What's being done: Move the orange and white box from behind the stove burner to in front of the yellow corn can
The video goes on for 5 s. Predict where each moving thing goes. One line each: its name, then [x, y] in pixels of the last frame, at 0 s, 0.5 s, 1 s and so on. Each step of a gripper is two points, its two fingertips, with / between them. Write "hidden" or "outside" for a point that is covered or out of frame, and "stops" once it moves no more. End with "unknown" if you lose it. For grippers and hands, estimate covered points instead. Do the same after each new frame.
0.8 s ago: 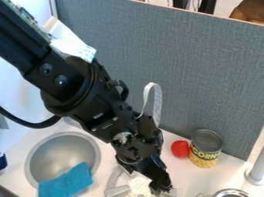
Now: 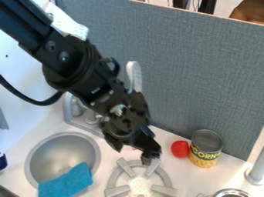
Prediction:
orange and white box: [133, 135] [133, 135] [133, 135] [133, 135] [133, 135] [133, 135] [132, 135] [136, 135] [140, 135] [152, 136] [163, 134]
black robot gripper: [118, 151]/[146, 164] [121, 143]/[147, 152] [124, 135]/[148, 140] [127, 127]/[150, 128] [126, 127]/[148, 126] [125, 129]/[145, 127] [127, 131]/[137, 129] [131, 131]/[141, 130] [134, 130]/[145, 130] [145, 127]/[157, 129] [155, 124]/[166, 128]

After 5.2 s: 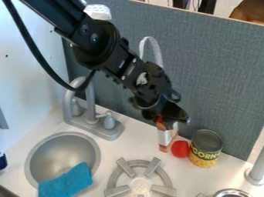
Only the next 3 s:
orange and white box: [167, 133] [174, 142] [180, 150] [186, 159] [191, 166] [196, 173] [199, 176]
black robot gripper: [160, 123]/[170, 128] [166, 132]/[176, 138] [172, 141]/[182, 148] [178, 151]/[188, 159] [183, 158]/[193, 166] [189, 165]/[199, 173] [192, 169]/[202, 176]

